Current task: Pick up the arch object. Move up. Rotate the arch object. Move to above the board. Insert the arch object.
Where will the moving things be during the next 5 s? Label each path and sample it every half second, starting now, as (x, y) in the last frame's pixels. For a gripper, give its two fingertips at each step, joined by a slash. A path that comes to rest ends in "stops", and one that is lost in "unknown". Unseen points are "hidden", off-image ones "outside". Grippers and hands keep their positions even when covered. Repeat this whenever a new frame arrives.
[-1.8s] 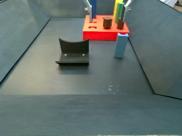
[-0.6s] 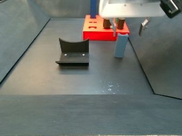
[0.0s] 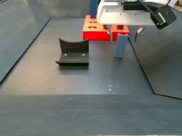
light blue arch block: (121, 45) (121, 45) (123, 46) (123, 46) (125, 39) (124, 29) (120, 14) (120, 4) stops
gripper: (113, 40)/(134, 41) (113, 43)/(133, 44) (118, 44)/(127, 44) (118, 44)/(127, 44) (118, 39)/(128, 40) (117, 27)/(128, 27) (113, 10)/(125, 10) outside outside outside outside

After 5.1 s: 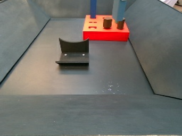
light blue arch block: (120, 4) (119, 4) (119, 4) (119, 3) (119, 3) (119, 2) (119, 9) (117, 24) (115, 34) (113, 43) (113, 46)
gripper: outside outside outside outside outside outside (125, 4)/(113, 4) (121, 22)/(111, 22) (118, 36)/(109, 36) (120, 44)/(104, 44) (124, 35)/(103, 35)

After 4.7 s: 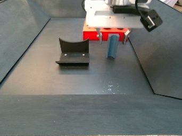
gripper: (122, 43)/(102, 43) (125, 29)/(103, 29) (125, 26)/(105, 29) (123, 25)/(107, 30) (120, 24)/(110, 32) (116, 23)/(114, 33) (113, 23)/(118, 33) (109, 23)/(122, 32) (106, 24)/(125, 31) (105, 26)/(126, 30) (104, 27)/(127, 29)

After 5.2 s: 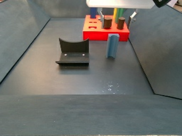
light blue arch block: (113, 46) (113, 46) (113, 45) (116, 39) (121, 24) (125, 10) hidden hidden hidden hidden hidden
gripper: (104, 27)/(126, 28) (104, 36)/(125, 36) (107, 45)/(119, 45) (110, 39)/(120, 39) (114, 25)/(125, 25) (118, 7)/(130, 7) outside outside outside outside outside

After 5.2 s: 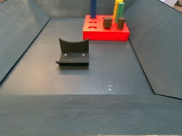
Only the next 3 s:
light blue arch block: hidden hidden (95, 1) (92, 11) (93, 16) (93, 17) (93, 19)
gripper: outside outside outside (88, 11)/(96, 11) (89, 17)/(96, 17) (89, 16)/(97, 16) (89, 19)/(97, 19)

